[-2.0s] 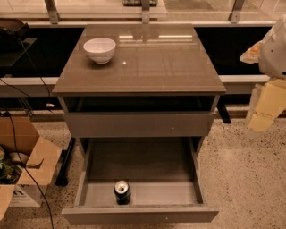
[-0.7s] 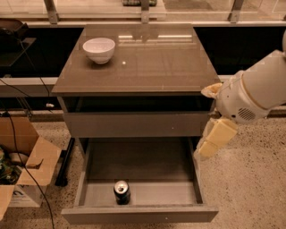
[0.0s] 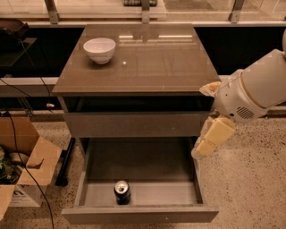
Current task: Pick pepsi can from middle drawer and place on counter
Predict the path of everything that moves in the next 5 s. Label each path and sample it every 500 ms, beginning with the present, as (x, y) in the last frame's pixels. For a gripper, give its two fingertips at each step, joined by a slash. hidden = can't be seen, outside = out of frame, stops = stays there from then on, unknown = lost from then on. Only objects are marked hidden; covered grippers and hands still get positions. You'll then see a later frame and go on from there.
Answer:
robot gripper: (194, 156)/(200, 90) (184, 167)/(193, 105) (171, 181)/(182, 125) (164, 187)/(176, 137) (155, 191)/(170, 144) (139, 190)/(155, 148) (127, 190)/(144, 152) (119, 194)/(137, 160) (113, 196)/(130, 165) (108, 197)/(122, 172) (106, 192)/(116, 177)

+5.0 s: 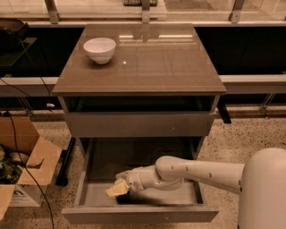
dark blue pepsi can: (122, 191) (123, 189) (127, 187) (138, 175) (156, 155) (175, 127) (190, 92) (190, 83) (186, 75) (180, 66) (174, 60)
robot gripper: (106, 192)/(116, 177) (109, 189)/(117, 176) (113, 185)/(121, 174) (124, 172)/(132, 160) (142, 151)/(149, 139) (162, 123)/(168, 109) (175, 88)/(181, 75) (175, 78)/(180, 65) (170, 70)/(176, 57) (164, 63)/(170, 49) (158, 59)/(164, 43)

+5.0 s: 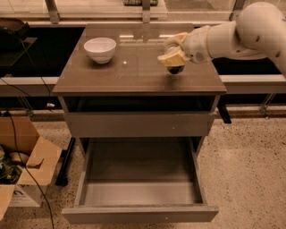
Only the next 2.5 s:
dark blue pepsi can: (174, 60) (169, 61) (168, 59) (169, 63) (171, 69) (170, 72)
robot gripper: (158, 59)/(164, 43) (154, 60)/(158, 45) (153, 59)/(158, 44) (150, 64)/(155, 47) (151, 72)/(160, 41) (151, 78)/(166, 33)

